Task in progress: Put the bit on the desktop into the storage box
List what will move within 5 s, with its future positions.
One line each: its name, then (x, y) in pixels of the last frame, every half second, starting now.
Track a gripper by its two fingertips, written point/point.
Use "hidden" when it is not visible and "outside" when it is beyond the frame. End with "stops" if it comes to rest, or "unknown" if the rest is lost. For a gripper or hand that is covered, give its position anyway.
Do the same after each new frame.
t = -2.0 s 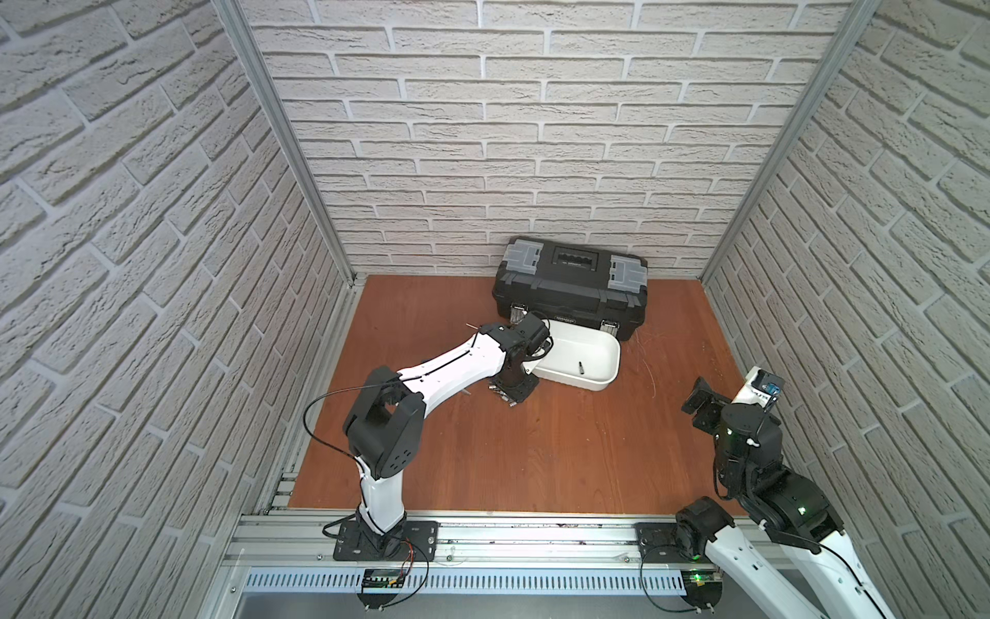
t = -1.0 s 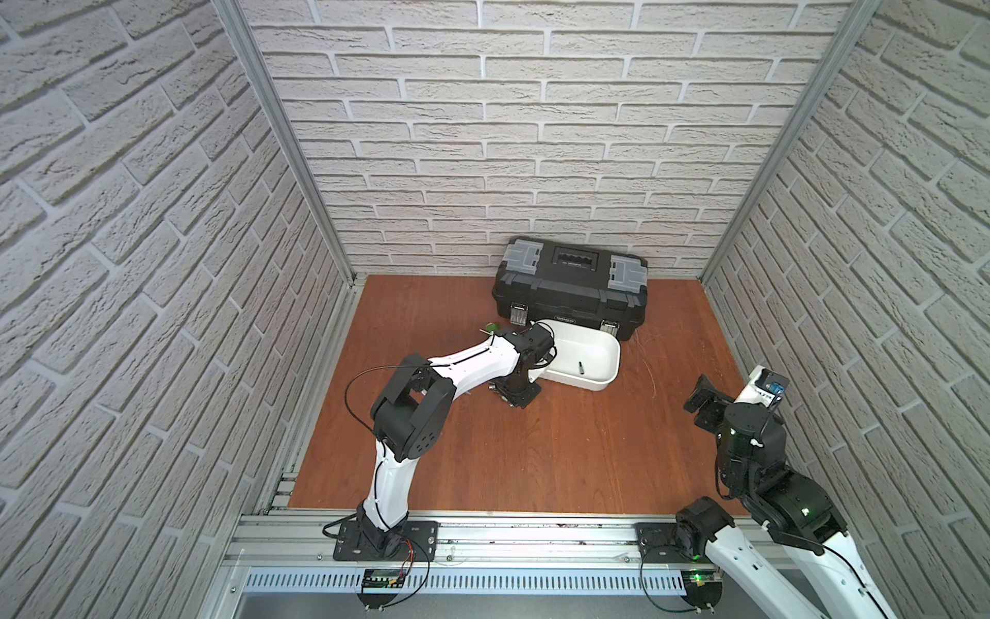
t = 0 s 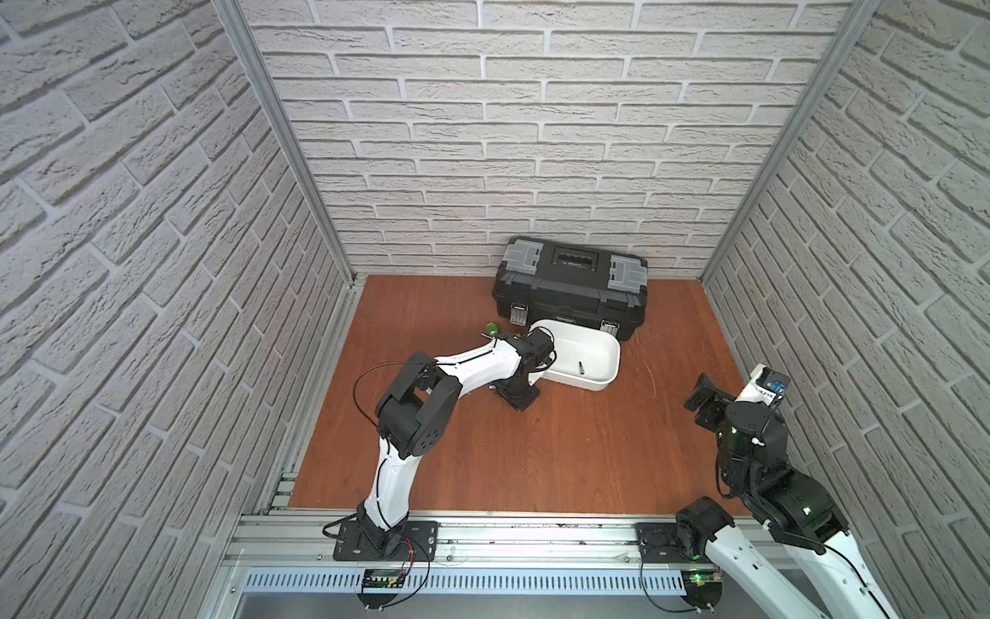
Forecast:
left gripper: (512, 401)/(523, 407) (513, 403)/(523, 409) (513, 405)/(523, 411) (514, 407)/(522, 412) (514, 408)/(522, 413) (515, 410)/(521, 414) (514, 413)/(520, 417) (515, 414)/(521, 417) (516, 411)/(522, 415) (519, 402)/(525, 405) (531, 378)/(537, 381)

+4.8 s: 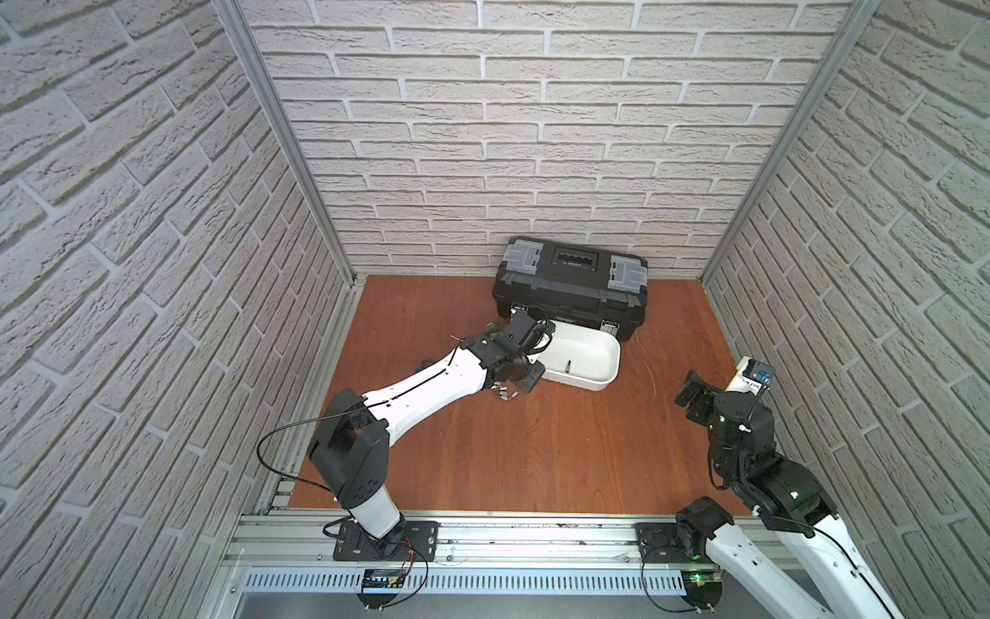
left gripper: (523, 387)/(529, 390) (543, 364)/(549, 367) (544, 359)/(551, 362) (544, 361)/(552, 364) (545, 361)/(554, 364) (546, 362)/(555, 364) (516, 370)/(526, 367) (475, 383)/(482, 360) (451, 395)/(454, 367) (442, 402)/(443, 376) (441, 404)/(441, 378)
right gripper: (676, 401)/(691, 371) (676, 401)/(691, 371) (678, 402)/(691, 373) (678, 403)/(693, 374) (678, 404)/(693, 374) (676, 404)/(690, 374) (647, 395)/(651, 367) (599, 379)/(592, 355) (542, 371)/(531, 356) (515, 370)/(504, 363) (510, 371)/(500, 367)

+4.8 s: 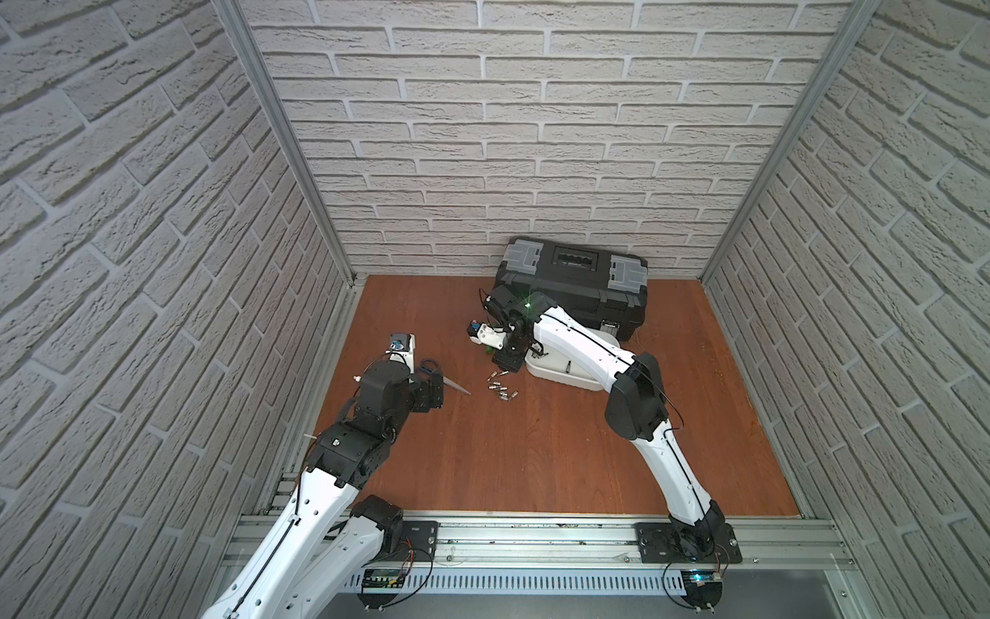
right gripper: (510, 370)/(500, 365) (510, 374)/(500, 370) (510, 378)/(500, 374) (509, 381)/(498, 378) (507, 378)/(501, 376) (507, 376)/(501, 374) (508, 372)/(501, 370) (514, 352)/(508, 349) (541, 344)/(535, 341) (560, 359)/(554, 356) (560, 361)/(554, 357)

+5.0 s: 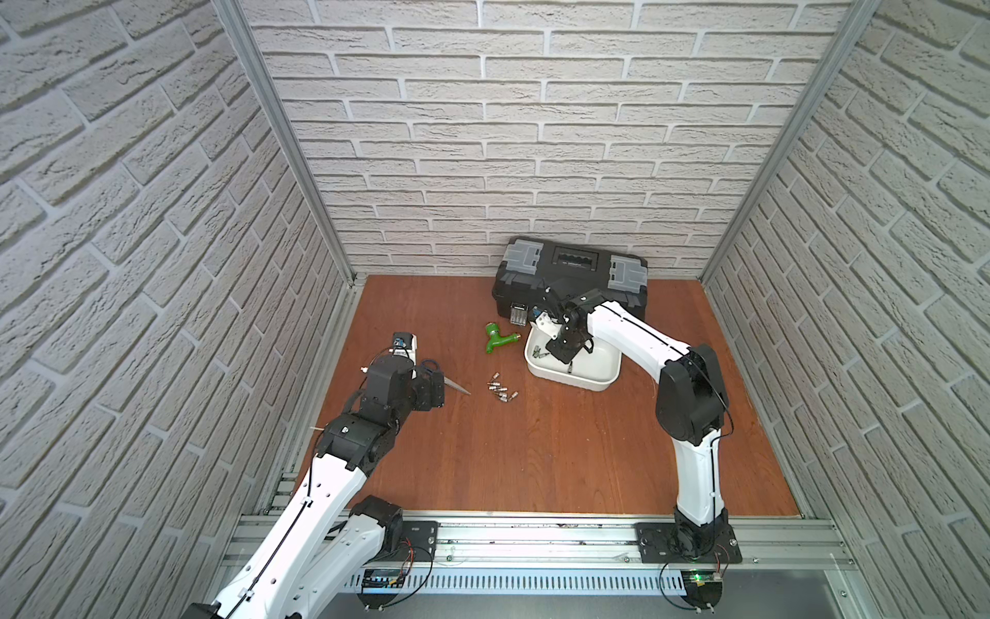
right gripper: (560, 361)/(554, 357) (560, 367)/(551, 362) (562, 362)/(552, 355) (554, 364)/(542, 356) (529, 381)/(516, 371) (503, 402)/(491, 393) (500, 411)/(488, 403) stops

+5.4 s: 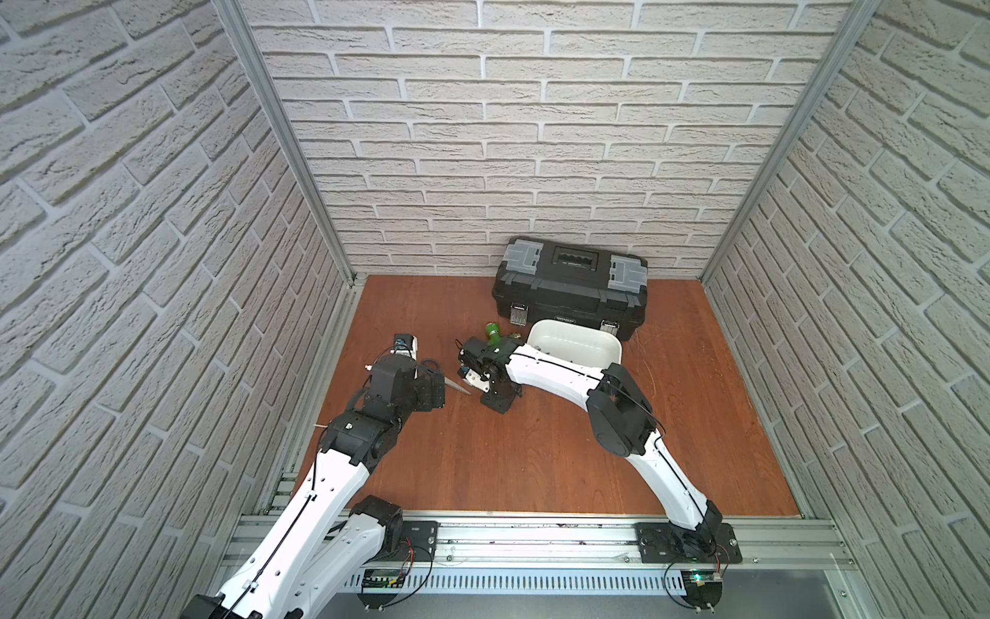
right gripper: (497, 409)/(490, 405) (497, 409)/(490, 406) (500, 405)/(493, 402) (531, 370)/(524, 365) (569, 351)/(563, 347) (574, 356)/(567, 351) (574, 366)/(568, 361) (575, 368)/(565, 359) (578, 362)/(567, 351) (577, 357)/(565, 345) (562, 367)/(550, 356)

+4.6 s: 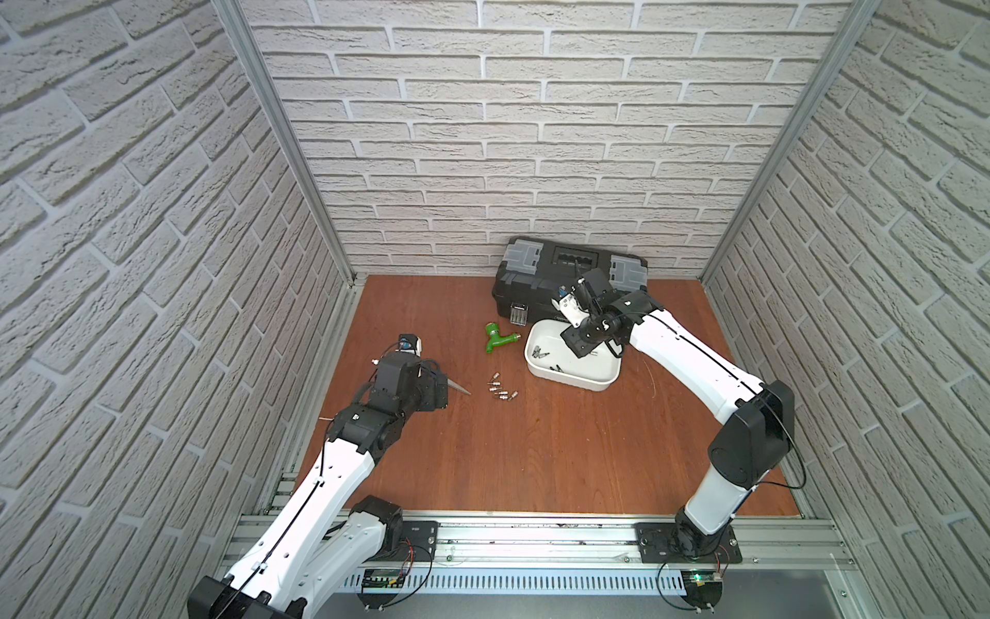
right gripper: (577, 356)/(565, 344) (558, 370)/(546, 359) (530, 385)/(515, 378) (517, 400)/(502, 393) (515, 405)/(501, 401) (515, 405)/(502, 401) (513, 404)/(505, 402) (513, 403)/(507, 401) (518, 405)/(512, 403) (531, 382)/(525, 379) (568, 355)/(562, 351)

